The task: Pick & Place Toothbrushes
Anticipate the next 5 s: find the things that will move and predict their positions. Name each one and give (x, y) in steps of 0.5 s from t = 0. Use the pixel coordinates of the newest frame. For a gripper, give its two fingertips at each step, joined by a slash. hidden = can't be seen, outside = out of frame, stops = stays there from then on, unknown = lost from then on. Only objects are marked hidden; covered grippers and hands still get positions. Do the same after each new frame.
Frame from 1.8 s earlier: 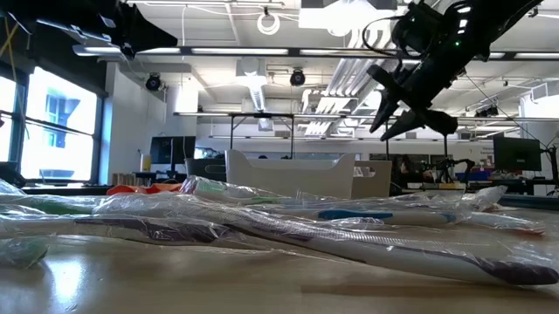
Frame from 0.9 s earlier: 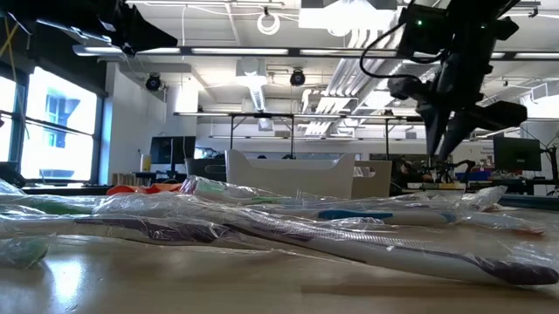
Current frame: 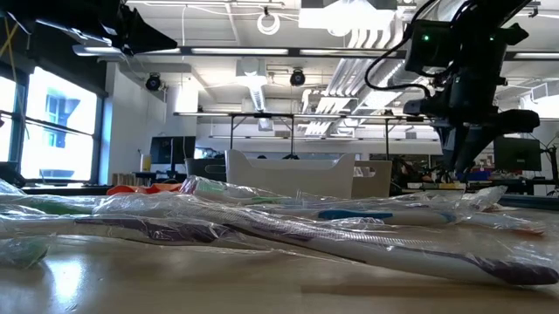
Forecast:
wrapped purple toothbrush: (473, 200) (473, 200) (473, 200) (494, 200) (481, 169) (433, 113) (395, 105) (353, 101) (345, 115) (338, 128) (334, 141)
robot's right gripper: (451, 170)/(460, 171) (446, 189)/(465, 190) (454, 205)/(466, 204) (458, 204)/(460, 204) (438, 172)/(440, 172) (397, 112)/(399, 113) (376, 87)/(377, 88) (346, 82)/(347, 83) (338, 96)/(339, 96) (332, 107)/(333, 107) (331, 127)/(332, 128)

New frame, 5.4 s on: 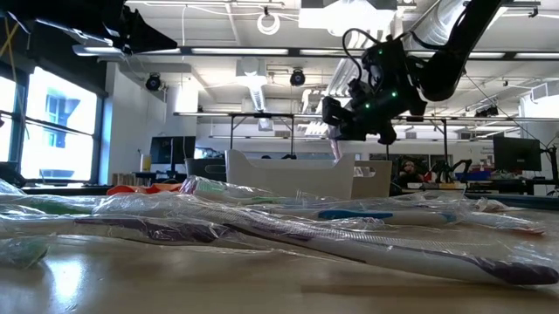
robot's right gripper: (332, 137)/(332, 137) (331, 141)/(335, 142) (331, 137)/(342, 141) (315, 115)/(322, 119) (327, 82)/(332, 84) (352, 73)/(357, 74) (354, 98)/(359, 100) (362, 127)/(364, 129) (378, 136)/(378, 136) (405, 144)/(405, 144) (423, 158)/(427, 159)

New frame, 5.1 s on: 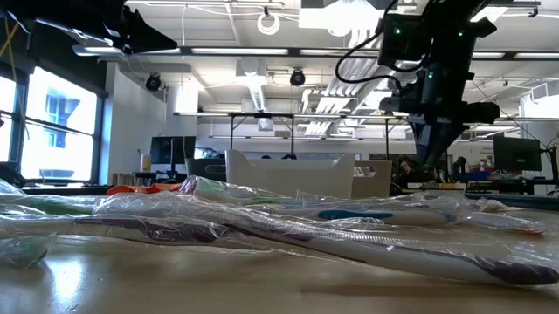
wrapped orange toothbrush: (442, 200) (442, 200) (442, 200) (442, 200) (442, 200) (443, 200) (444, 199) (445, 198) (434, 170) (425, 140) (378, 114)
robot's right gripper: (425, 164)/(431, 164) (431, 189)/(443, 188) (435, 198)/(447, 196) (435, 198)/(447, 196) (434, 196)/(446, 195) (448, 207)/(460, 205) (444, 206)/(448, 205) (446, 206)/(447, 205) (430, 171)/(430, 171) (421, 144)/(422, 144) (374, 113)/(375, 113)

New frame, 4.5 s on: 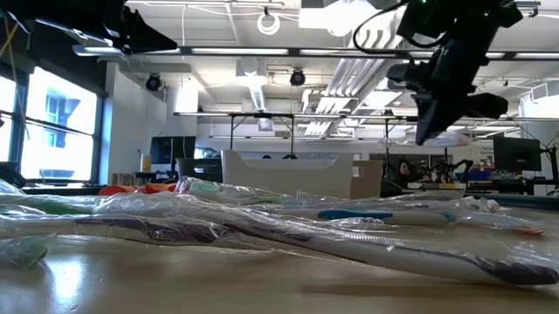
wrapped orange toothbrush: (425, 140) (378, 114) (352, 106) (346, 133) (348, 151) (349, 159) hidden hidden hidden hidden hidden
robot's right gripper: (421, 144)/(422, 144) (374, 113)/(375, 113) (346, 95)/(347, 95) (352, 136)/(353, 136) (351, 155)/(351, 155) (346, 161)/(350, 162) (343, 151)/(352, 154) (338, 131)/(340, 133) (373, 159)/(373, 159) (373, 165)/(374, 165) (372, 161)/(372, 161)

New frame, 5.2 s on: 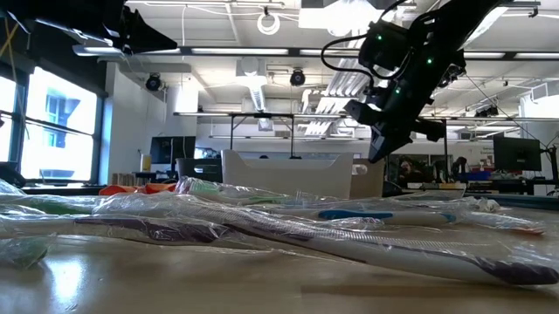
robot's right gripper: (372, 161)/(372, 161) (370, 153)/(371, 153) (400, 149)/(400, 149) (388, 130)/(388, 131) (361, 94)/(361, 95) (375, 148)/(376, 148) (386, 168)/(388, 171) (405, 176)/(400, 180) (409, 195)/(405, 198) (412, 210)/(407, 212) (411, 211)/(409, 211)

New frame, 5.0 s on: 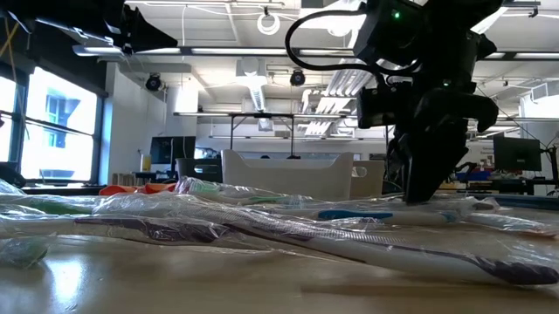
wrapped blue toothbrush: (376, 205) (365, 176) (337, 111) (303, 65) (287, 62) (277, 92) (284, 134) (288, 155) (289, 158) hidden hidden
robot's right gripper: (411, 211)/(408, 211) (403, 183)/(402, 185) (364, 110)/(364, 113) (317, 81)/(318, 83) (304, 70)/(306, 72) (300, 122)/(302, 123) (311, 160)/(313, 161) (319, 166)/(320, 166) (318, 166)/(320, 167) (315, 165)/(320, 167) (311, 141)/(315, 144)

